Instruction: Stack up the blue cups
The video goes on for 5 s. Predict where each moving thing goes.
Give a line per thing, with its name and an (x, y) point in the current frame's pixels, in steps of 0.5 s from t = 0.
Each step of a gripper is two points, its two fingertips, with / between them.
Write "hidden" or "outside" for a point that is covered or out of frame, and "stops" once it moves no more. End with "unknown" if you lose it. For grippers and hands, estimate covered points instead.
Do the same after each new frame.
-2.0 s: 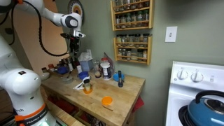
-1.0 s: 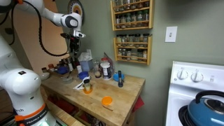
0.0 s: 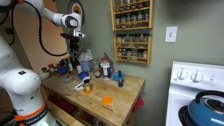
gripper: (76, 56)/(72, 53) (76, 56)/(72, 53) (76, 56)/(72, 53) (72, 59)/(69, 57) (69, 63)/(65, 61) (68, 61)/(64, 58) (63, 63)/(57, 61) (67, 64)/(61, 62) (70, 67)/(64, 66) (68, 69)/(64, 68) (66, 69)/(66, 69)

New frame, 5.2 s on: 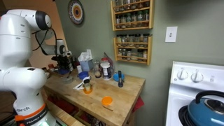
dark blue cup: (63, 71) (64, 70) (64, 70) (64, 70) (64, 70) (62, 68) (64, 63) (70, 60) (73, 62) (77, 65) (81, 68)
gripper: (67, 69)/(66, 69) (64, 67)/(61, 65) (63, 67)/(58, 64) (63, 69)/(59, 67) (61, 69)/(60, 68) (60, 66)/(59, 66) (60, 60)/(59, 60) (67, 57)/(67, 57) (70, 60)/(70, 60) (75, 64)/(75, 64) (78, 66)/(78, 66)

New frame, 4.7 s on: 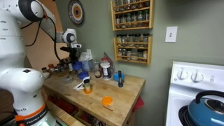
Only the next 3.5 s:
dark blue cup: (77, 65) (82, 69) (83, 70) (83, 70) (83, 71) (83, 72) stops
gripper: (75, 64)/(74, 64) (80, 68)/(79, 68) (80, 68)/(80, 68) (80, 69)/(80, 69) (81, 70)/(81, 70) (80, 70)/(79, 70) stops

